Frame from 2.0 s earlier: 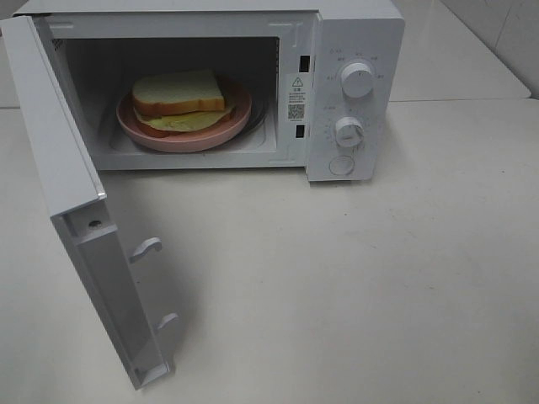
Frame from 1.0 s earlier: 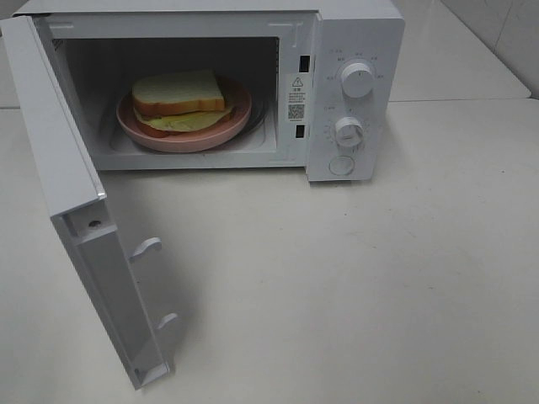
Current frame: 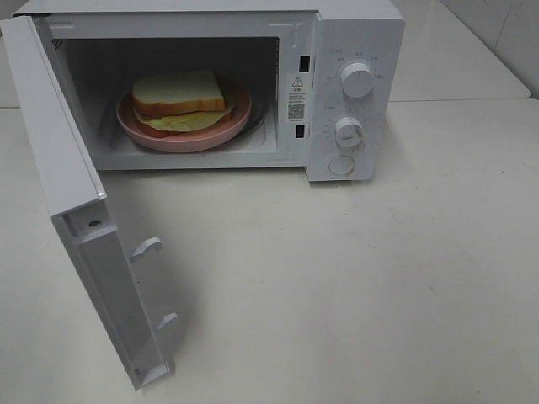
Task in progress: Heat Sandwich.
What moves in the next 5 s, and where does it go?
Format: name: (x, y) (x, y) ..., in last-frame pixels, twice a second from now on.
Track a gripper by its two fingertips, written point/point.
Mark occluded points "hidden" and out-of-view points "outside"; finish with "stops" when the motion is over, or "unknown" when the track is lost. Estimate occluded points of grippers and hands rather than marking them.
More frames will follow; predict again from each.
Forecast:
white microwave door: (81, 195) (81, 195) (81, 195) (81, 195) (81, 195) (81, 195) (81, 195) (81, 195) (81, 195) (81, 195) (112, 178)

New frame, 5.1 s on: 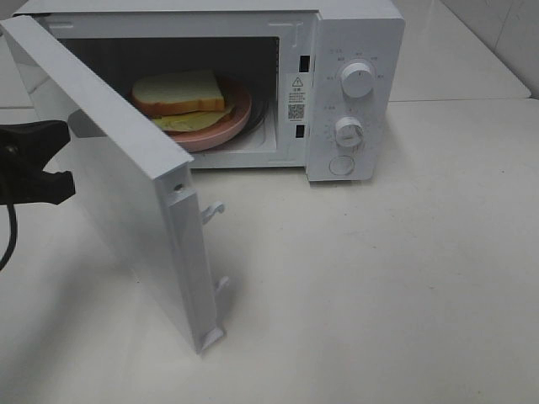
white microwave door: (119, 175) (154, 146) (171, 123) (175, 108) (175, 102) stops
left gripper: (64, 127)/(68, 135) (121, 112)/(126, 119) (172, 99)/(178, 105) (214, 92)/(220, 96) (247, 89)/(253, 92) (263, 90)/(269, 92) (248, 87)/(254, 90) (247, 119)/(253, 124) (254, 178)/(258, 187) (171, 209)/(170, 219) (88, 193)/(85, 204)

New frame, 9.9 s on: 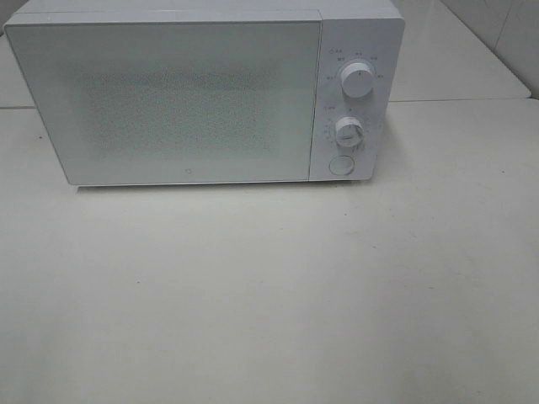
right gripper: outside outside outside (479, 78)/(518, 71) (414, 98)/(458, 100) (370, 116)/(419, 118) (349, 122)/(398, 123) (329, 126)/(380, 126) (322, 128)/(370, 128) (328, 129)/(366, 129) (333, 130)/(362, 130)

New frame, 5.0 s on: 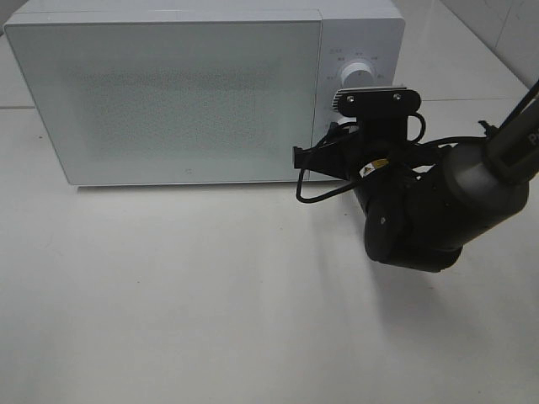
right gripper: (334, 130)/(362, 130) (335, 128)/(361, 134) (339, 124)/(359, 140) (343, 122)/(355, 143) (347, 120)/(351, 144) (351, 119)/(346, 146) (351, 118)/(346, 146) (349, 108)/(343, 156) (335, 117)/(340, 168) (312, 146)/(310, 174) (299, 192)/(299, 196)

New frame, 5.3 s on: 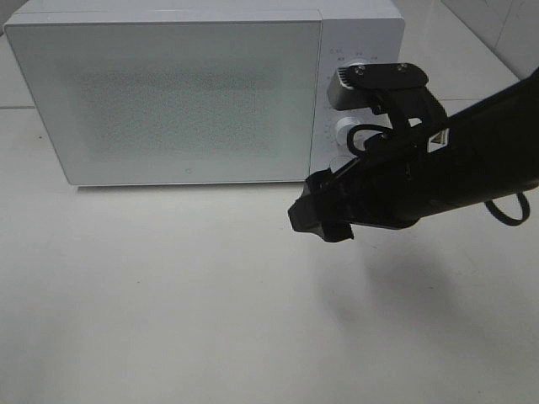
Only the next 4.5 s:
right gripper: (294, 222)/(296, 211) (332, 231)/(333, 218) outside outside outside outside outside outside outside outside

